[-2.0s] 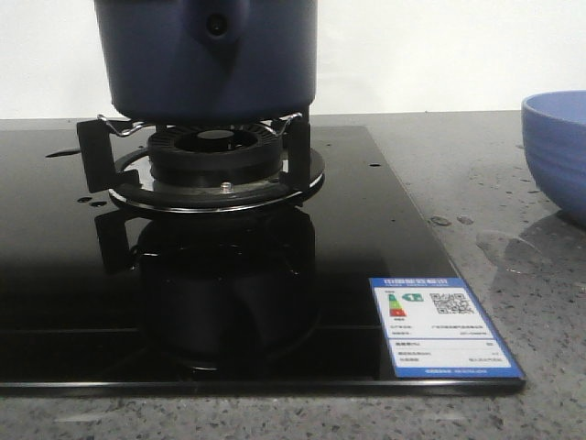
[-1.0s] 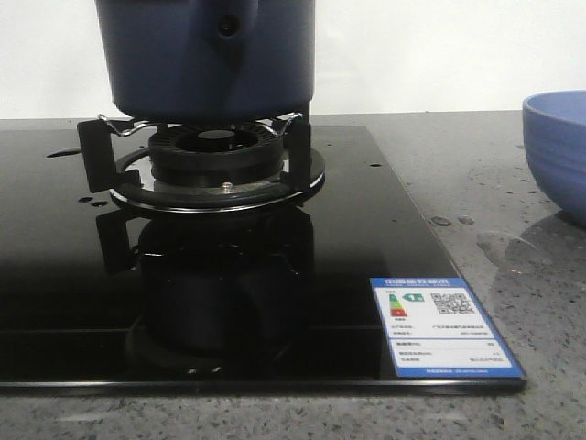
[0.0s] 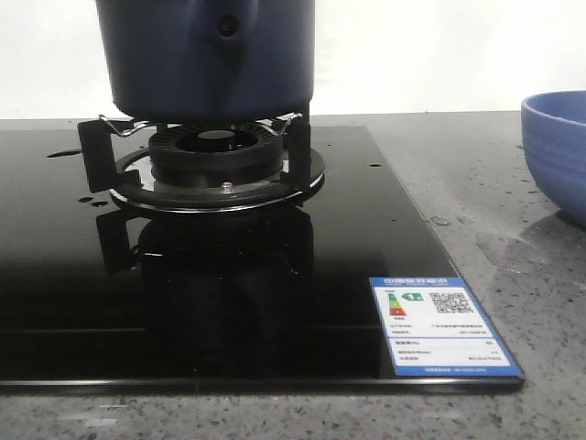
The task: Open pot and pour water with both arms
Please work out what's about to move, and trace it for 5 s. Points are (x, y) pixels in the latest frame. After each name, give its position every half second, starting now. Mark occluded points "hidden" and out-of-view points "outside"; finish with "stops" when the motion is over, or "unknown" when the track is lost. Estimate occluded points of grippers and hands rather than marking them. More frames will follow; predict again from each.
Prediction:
light blue bowl: (560, 154) (560, 154) (558, 154) (544, 160) hidden hidden hidden hidden hidden hidden hidden

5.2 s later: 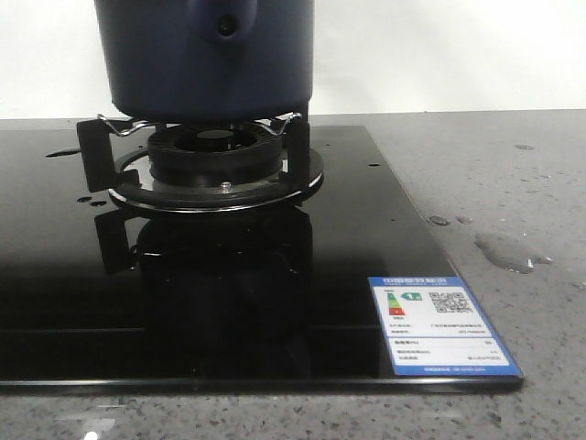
light blue bowl: hidden hidden hidden (560, 13) (548, 129) (552, 147) stops

